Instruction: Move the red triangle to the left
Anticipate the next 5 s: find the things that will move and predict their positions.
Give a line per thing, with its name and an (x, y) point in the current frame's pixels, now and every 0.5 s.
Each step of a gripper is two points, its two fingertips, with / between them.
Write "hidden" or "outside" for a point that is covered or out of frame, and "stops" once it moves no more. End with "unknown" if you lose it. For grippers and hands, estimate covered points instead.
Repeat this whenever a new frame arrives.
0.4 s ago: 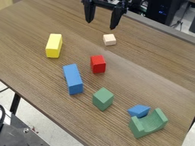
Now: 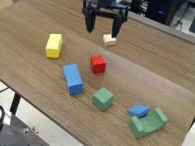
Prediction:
red cube: (98, 64) (98, 64) (98, 64) (98, 64) (98, 64) (98, 64) (99, 64) (99, 62) (101, 46) (90, 32) (80, 17)
black robot gripper: (90, 33)/(113, 38) (86, 41)/(111, 44) (83, 49)/(108, 51) (83, 56)/(108, 56) (86, 59)/(109, 56) (89, 62)/(109, 59) (90, 65)/(108, 63) (92, 64)/(108, 63) (91, 49)/(109, 49) outside outside

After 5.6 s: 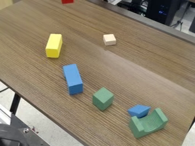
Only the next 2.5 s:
red cube: (67, 0) (59, 4) (60, 22) (65, 36) (70, 39) (75, 39)
black robot gripper: outside (50, 8)/(66, 5) (52, 24)/(68, 23) (57, 38)/(73, 37) (62, 41)/(78, 41) (67, 41)/(84, 41)

